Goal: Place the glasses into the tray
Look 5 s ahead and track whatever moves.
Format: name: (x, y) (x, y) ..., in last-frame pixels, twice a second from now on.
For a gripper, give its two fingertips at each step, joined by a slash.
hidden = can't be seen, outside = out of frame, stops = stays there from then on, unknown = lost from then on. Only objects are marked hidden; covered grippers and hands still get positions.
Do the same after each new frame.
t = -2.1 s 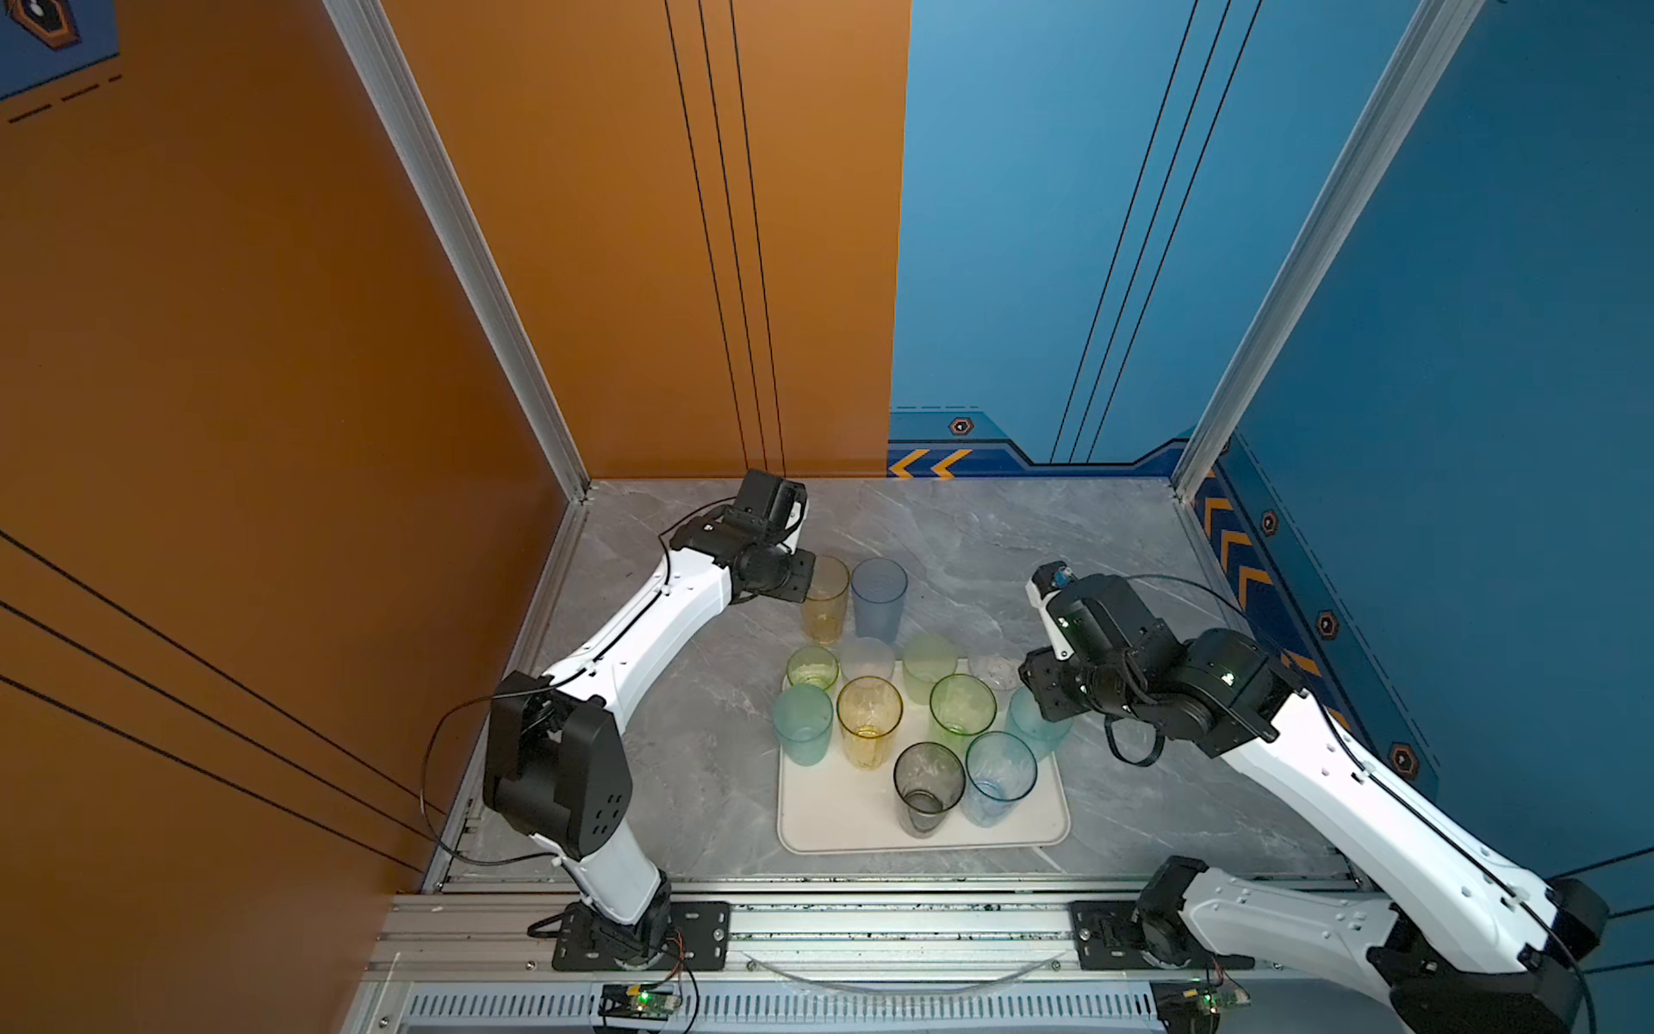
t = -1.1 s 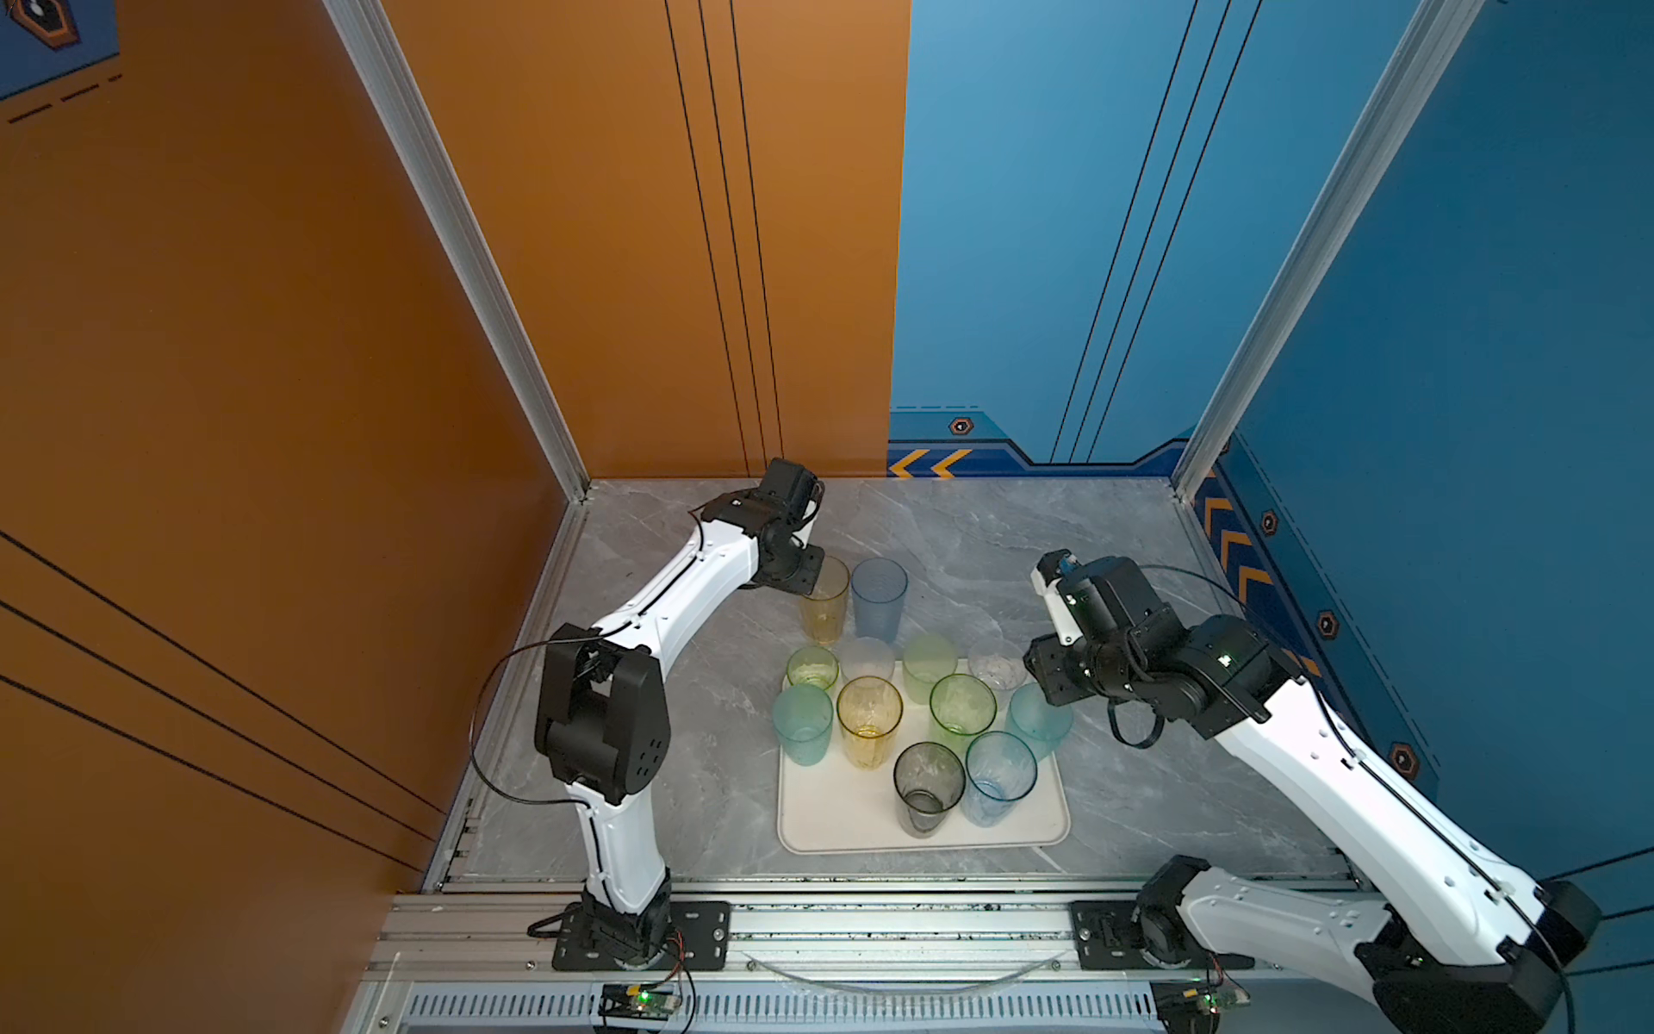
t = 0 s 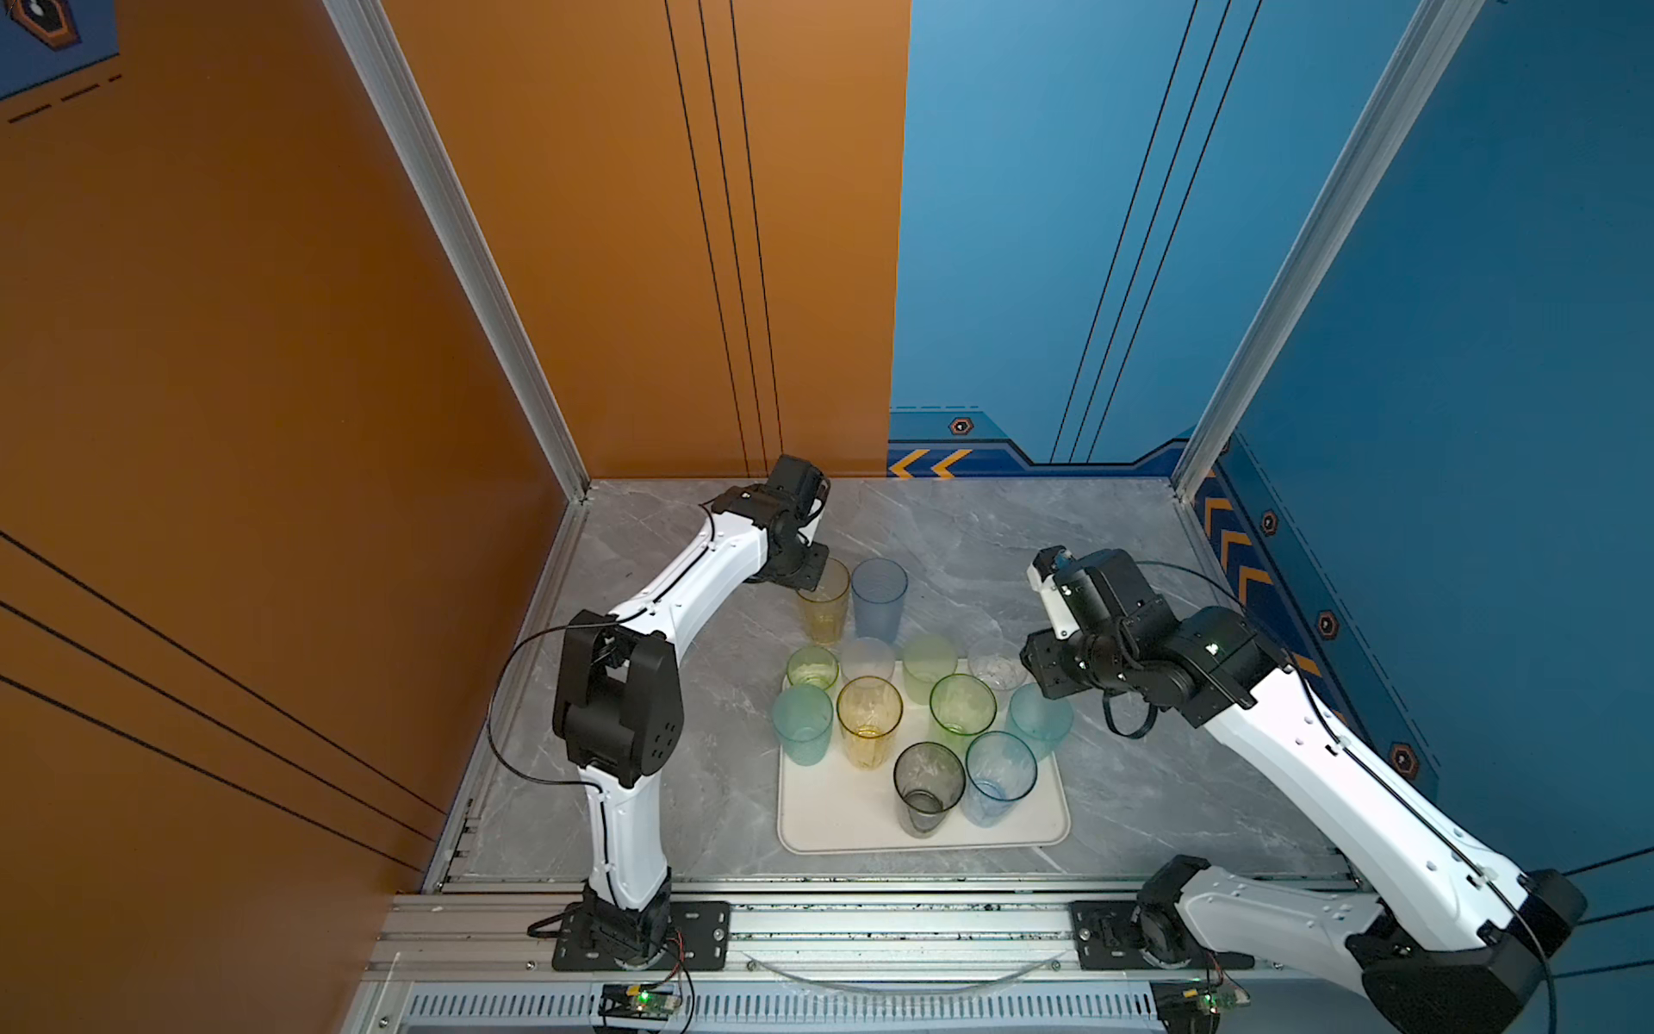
amber glass: (824, 597) (824, 597) (818, 588) (788, 566) (757, 568) (748, 626) (789, 700) (812, 754) (816, 772) (814, 783) (809, 783)
robot's left gripper: (798, 575)/(802, 576) (801, 572)/(802, 573) (795, 564)/(796, 565) (772, 545)/(773, 545) (721, 545)/(723, 546) (716, 603)/(719, 604) (763, 676)/(765, 678) (787, 724)/(789, 725) (789, 745)/(791, 746) (789, 755)/(791, 756) (783, 758)/(785, 759)
robot's right gripper: (1026, 657)/(1052, 650) (1025, 658)/(1051, 650) (1020, 660)/(1046, 653) (1019, 659)/(1045, 652) (1014, 654)/(1040, 646) (1011, 648)/(1037, 641) (1009, 638)/(1034, 633) (1003, 639)/(1028, 633) (993, 641)/(1017, 634) (983, 640)/(1007, 632) (977, 643)/(1002, 635)

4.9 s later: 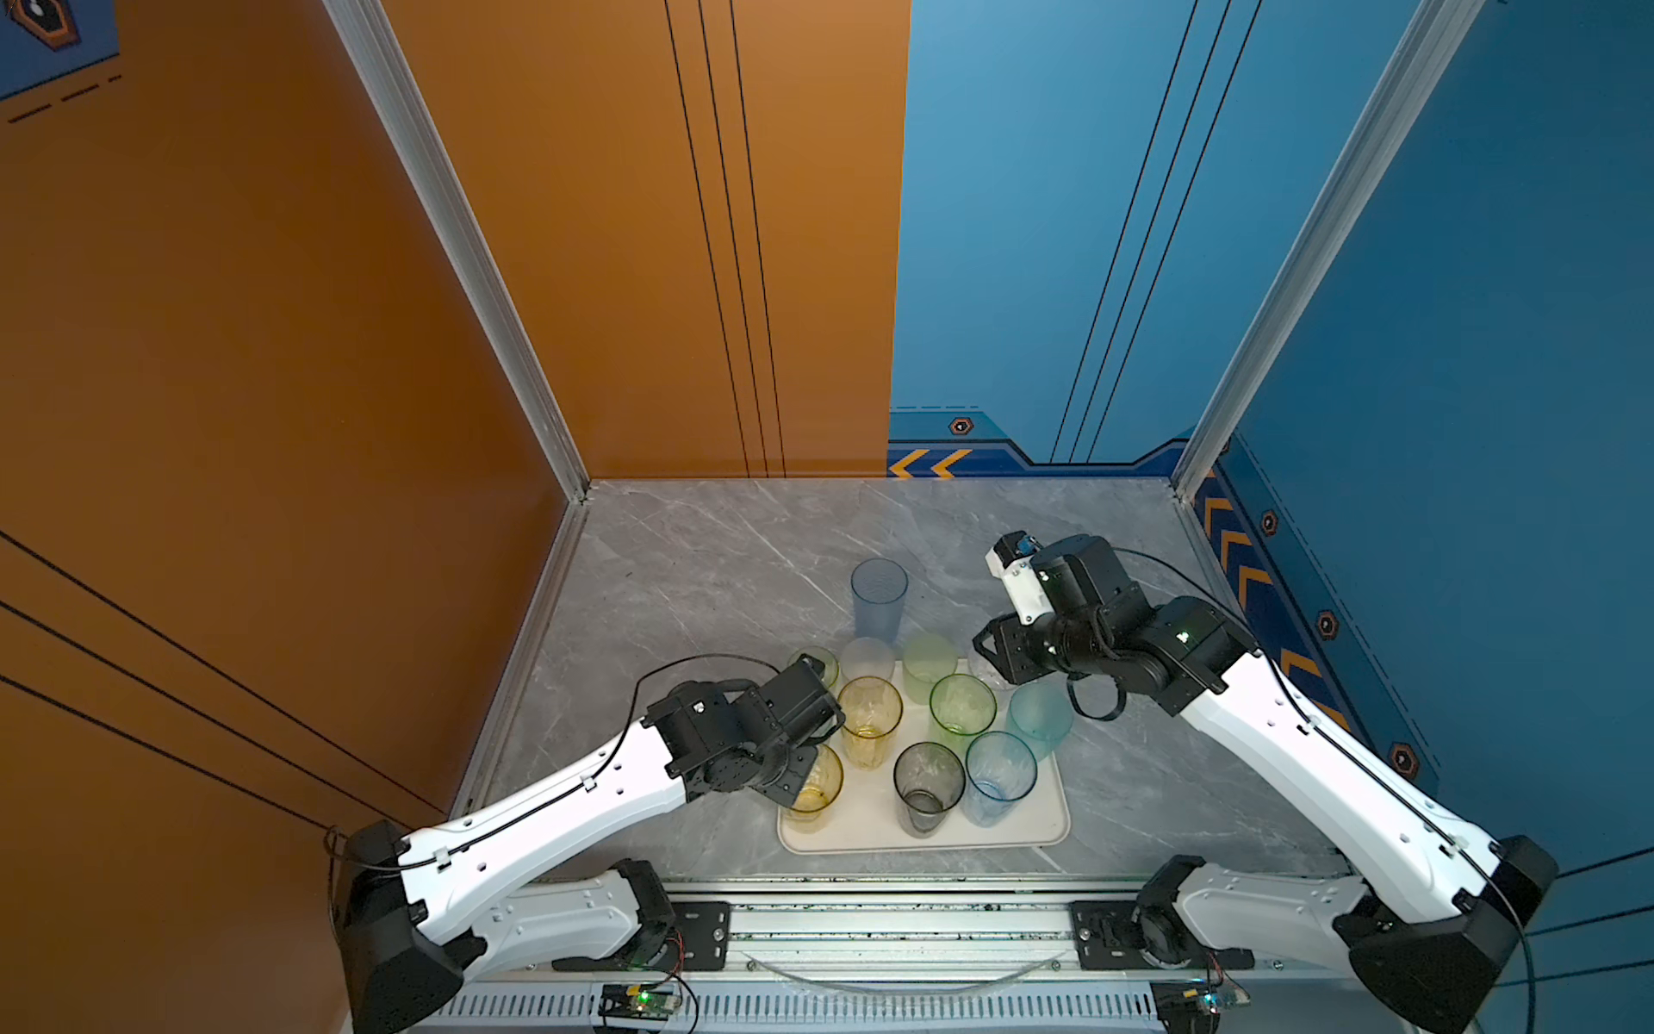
robot's left gripper: (782, 759)/(784, 760) (782, 759)/(787, 762) (777, 757)/(788, 762) (782, 745)/(793, 751) (792, 715)/(801, 719) (783, 670)/(791, 675) (724, 643)/(734, 647) stops
robot's right gripper: (978, 643)/(1002, 635) (974, 645)/(998, 636) (977, 653)/(1001, 644) (983, 660)/(1008, 649) (988, 696)/(1001, 686) (926, 802)/(937, 783) (903, 819)/(914, 800) (902, 809)/(913, 792) (902, 810)/(906, 804) (902, 806)/(903, 804) (889, 804)/(890, 803)

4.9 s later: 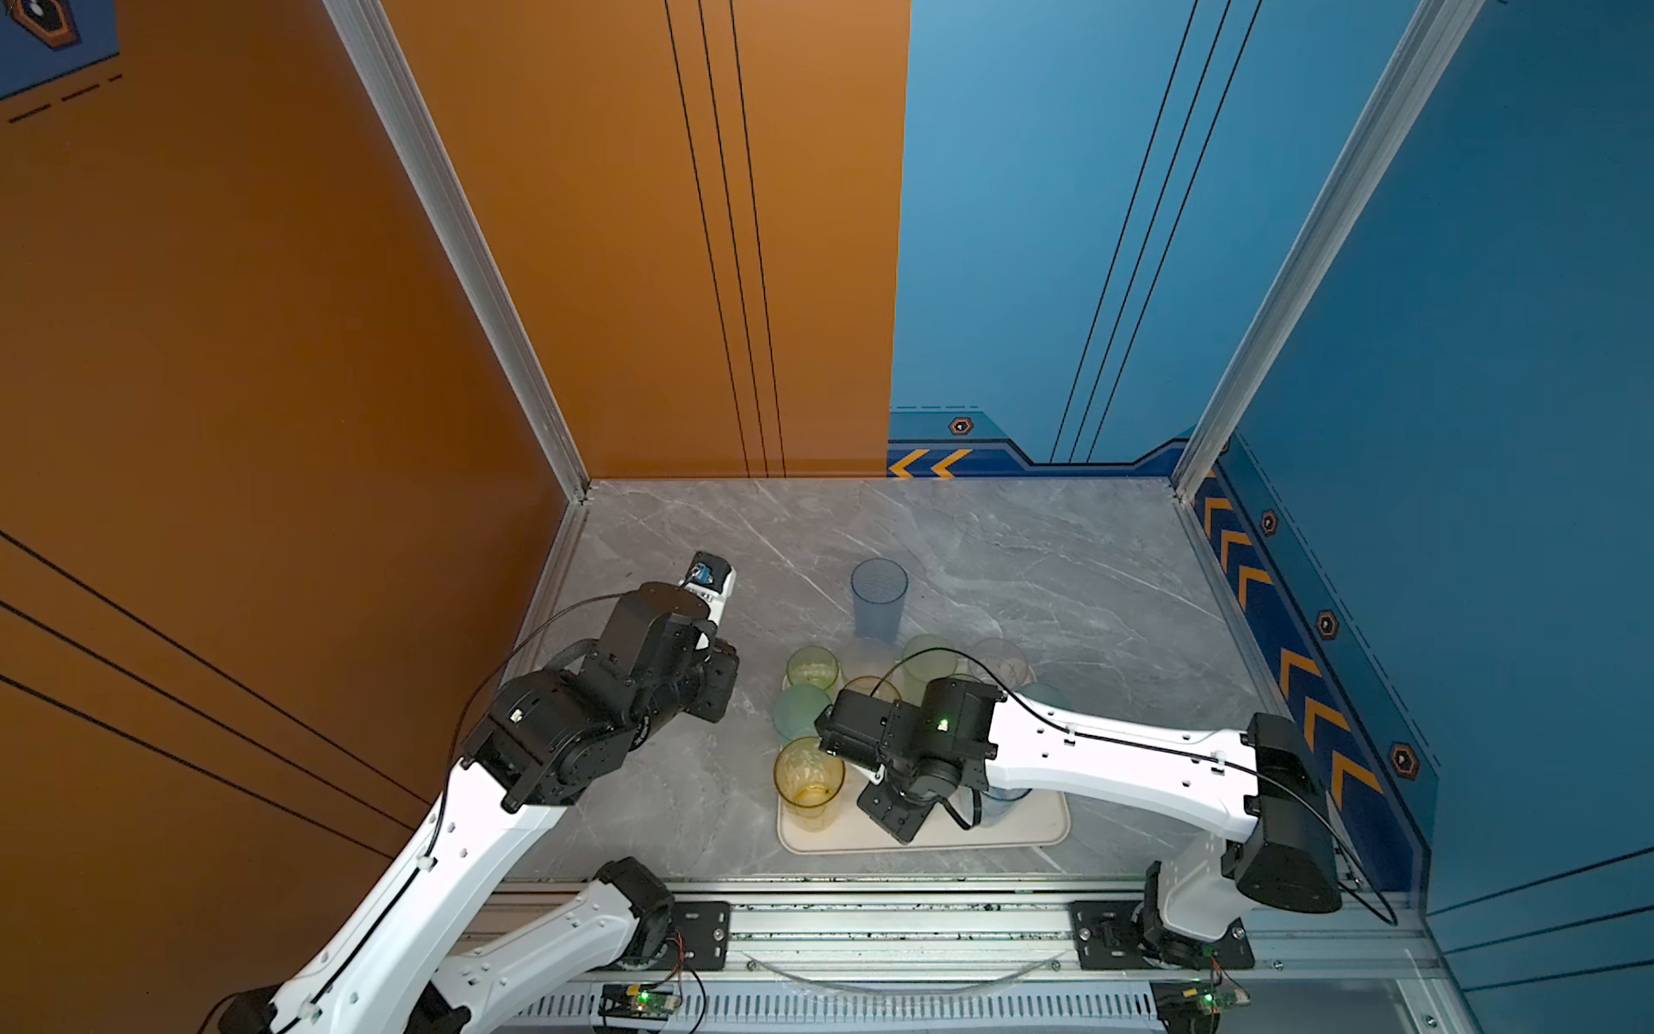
robot's left gripper: (713, 643)/(724, 647) (714, 643)/(724, 647) (712, 643)/(723, 647) (713, 644)/(723, 648) (713, 644)/(723, 648) (719, 645)/(729, 648) (785, 647)/(793, 651) (808, 638)/(816, 642) stops
robot's right gripper: (892, 804)/(893, 802) (879, 802)/(880, 801) (872, 804)/(873, 802) (864, 804)/(866, 800) (855, 812)/(869, 791) (876, 773)/(894, 750) (1071, 737)/(1085, 734) (1037, 759)/(1052, 757) (1028, 767)/(1041, 765) (1030, 766)/(1033, 766) (1055, 764)/(1058, 763)

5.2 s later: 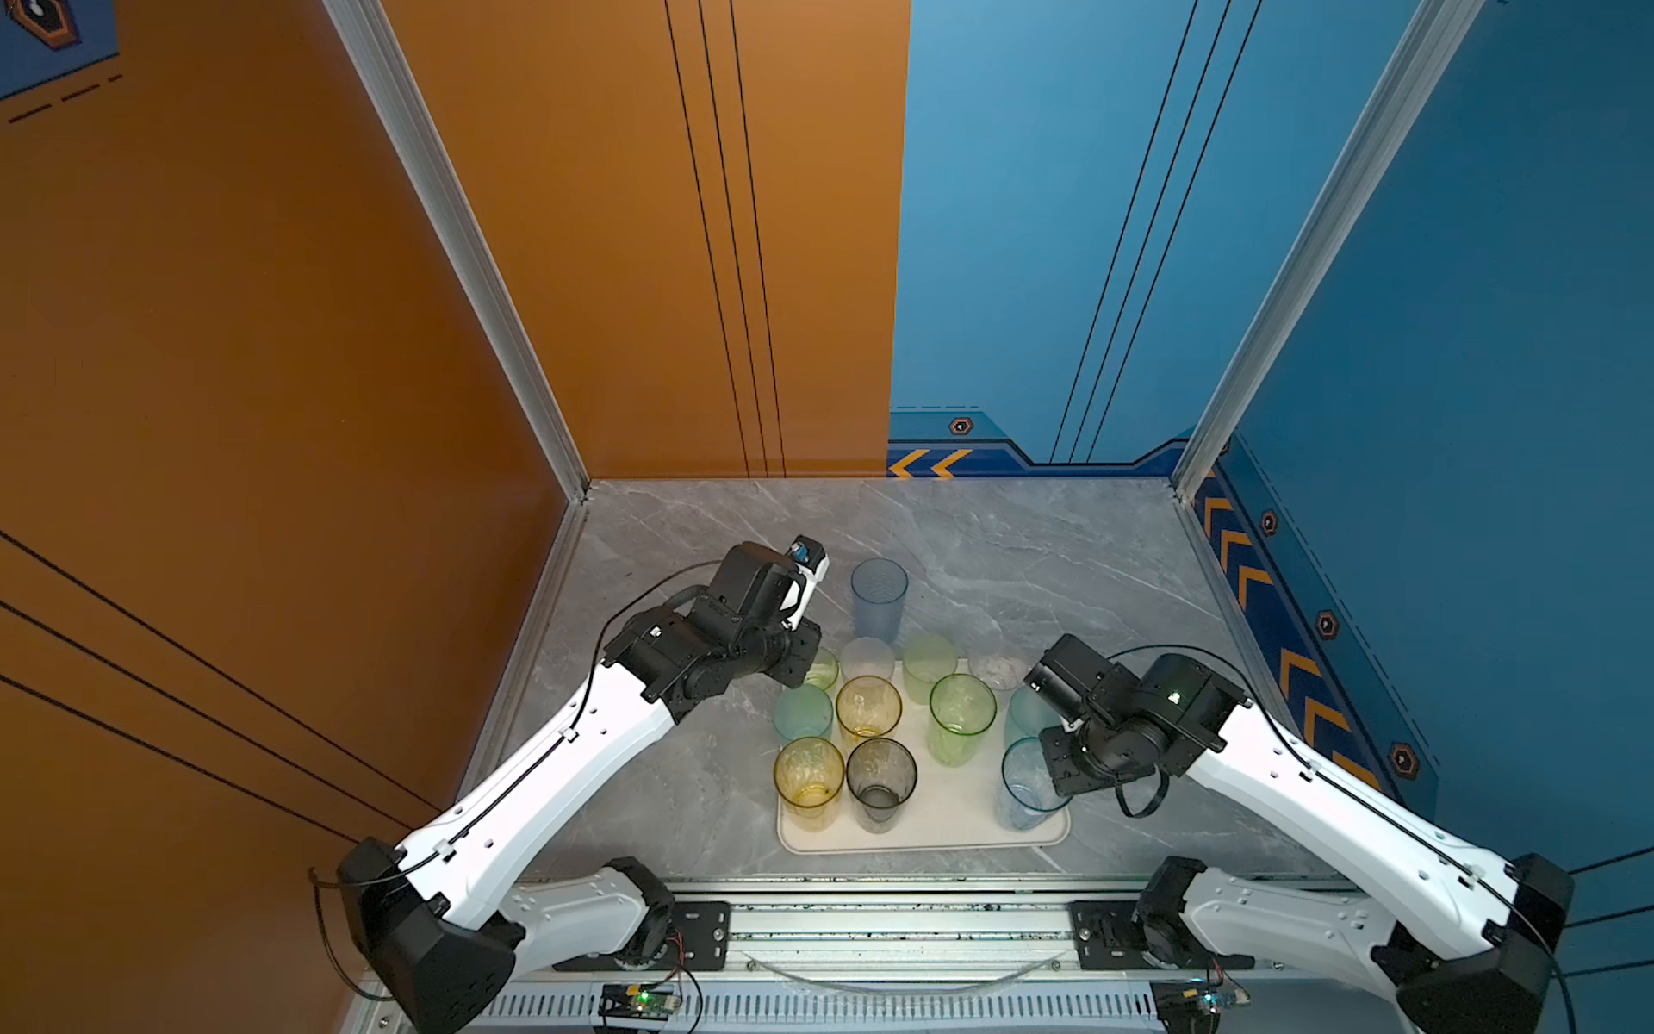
robot's left gripper: (801, 630)/(809, 634) (801, 630)/(808, 634) (800, 630)/(808, 634) (800, 630)/(808, 634) (798, 629)/(806, 634) (788, 607)/(796, 610) (826, 554)/(835, 557) (856, 560)/(865, 563) (861, 565)/(869, 569) stops
robot's right gripper: (1067, 769)/(1070, 768) (1079, 778)/(1083, 777) (1074, 775)/(1083, 773) (1066, 773)/(1086, 770) (1064, 771)/(1091, 767) (1100, 701)/(1135, 701) (1071, 630)/(1106, 630) (1065, 611)/(1099, 610) stops

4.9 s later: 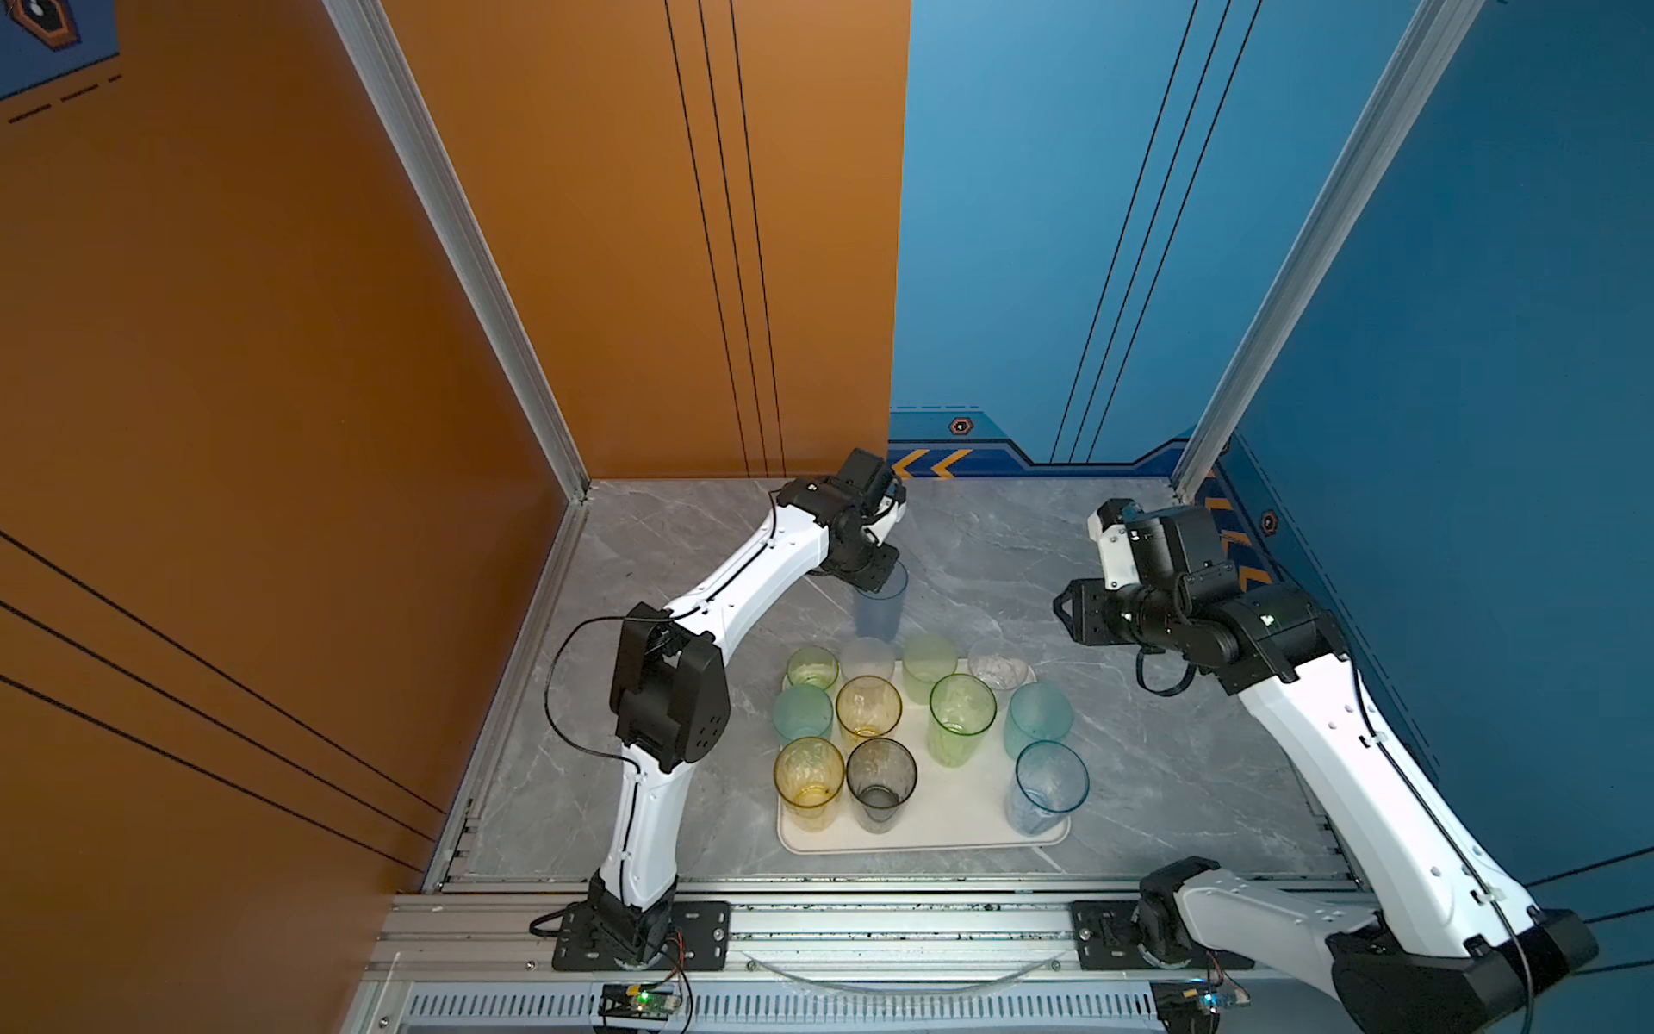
blue glass: (879, 597) (879, 597) (879, 597) (879, 597) (879, 597) (879, 597) (876, 595) (853, 525) (903, 665) (945, 761) (974, 788)
robot's left gripper: (869, 575)/(877, 579) (841, 550)/(855, 556) (838, 559)/(852, 565) (847, 559)/(864, 566) (856, 562)/(867, 568) (861, 567)/(865, 569) (858, 566)/(859, 566) (828, 502)/(829, 503) (834, 622)/(835, 623) (946, 732)/(947, 734) (967, 748)/(968, 749)

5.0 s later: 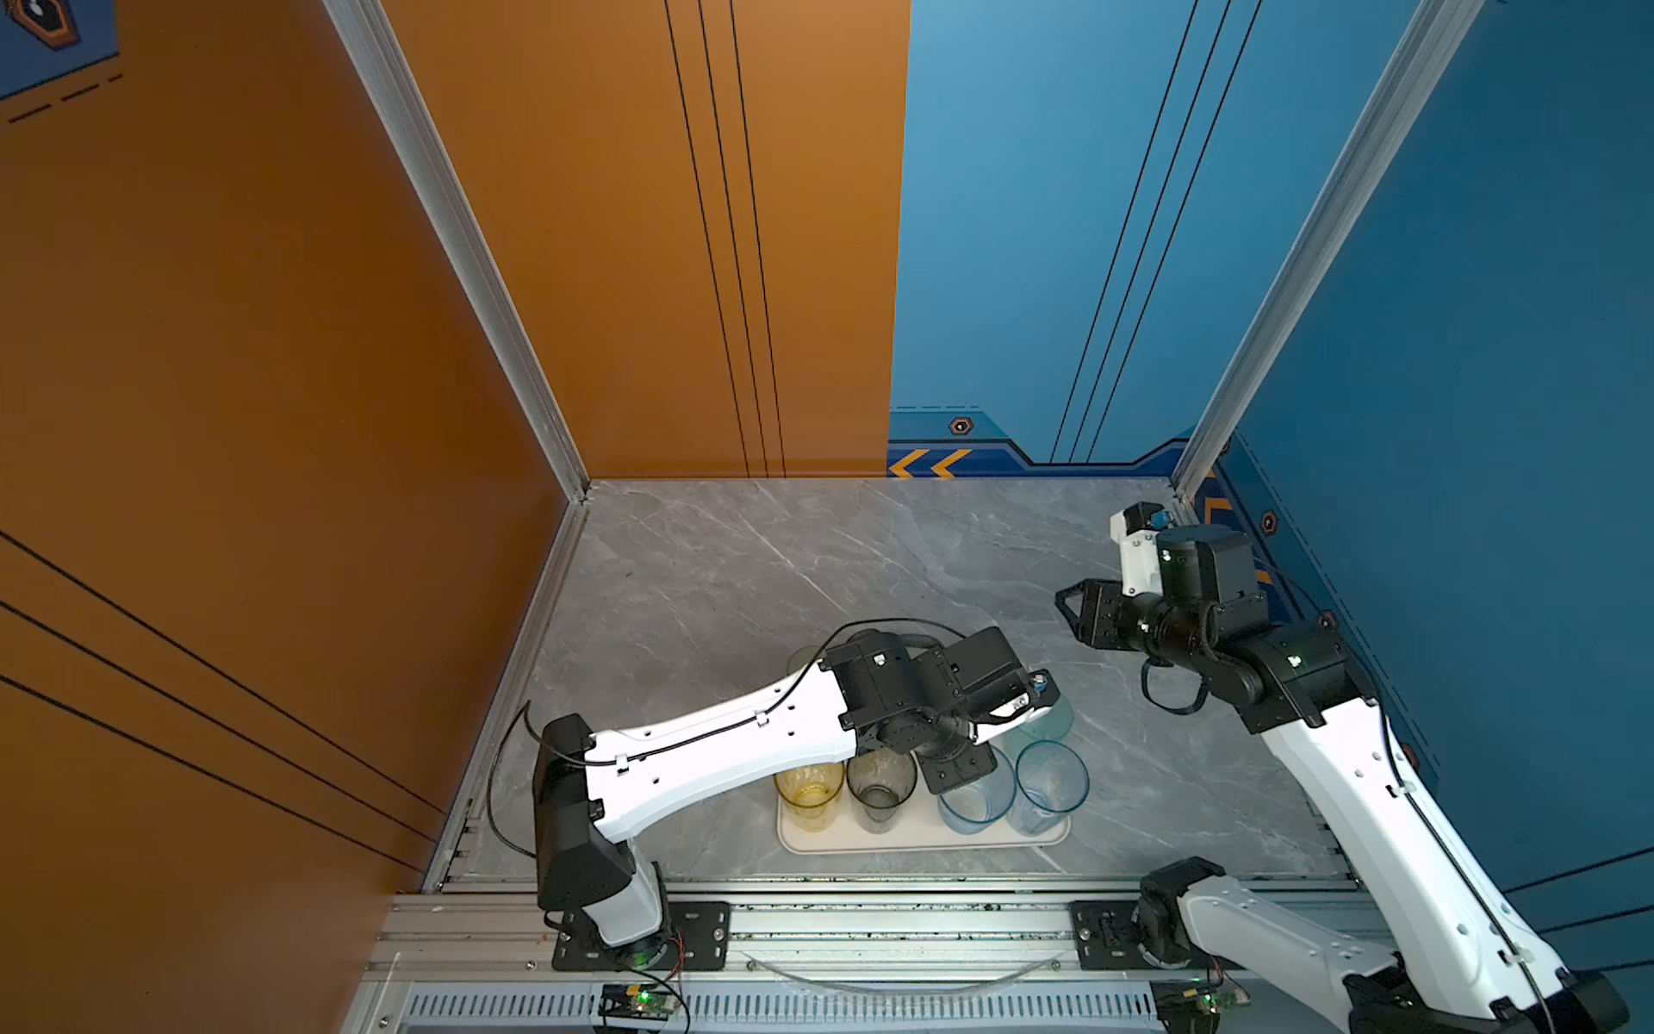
robot's left gripper: (967, 748)/(968, 749) (964, 742)/(965, 744) (963, 742)/(964, 743) (960, 736)/(964, 743) (957, 744)/(962, 754) (945, 712)/(951, 723) (841, 628)/(852, 635) (707, 615)/(727, 615) (653, 623)/(685, 618) (651, 629)/(712, 625) (657, 625)/(718, 626)
robot's right gripper: (1060, 598)/(1093, 601) (1059, 597)/(1092, 600) (1050, 597)/(1082, 599) (1045, 598)/(1077, 600) (1045, 598)/(1077, 600) (1043, 599)/(1077, 601) (1048, 611)/(1082, 614) (1065, 630)/(1099, 634) (1090, 638)/(1124, 648) (1091, 629)/(1126, 641) (1108, 624)/(1144, 638)

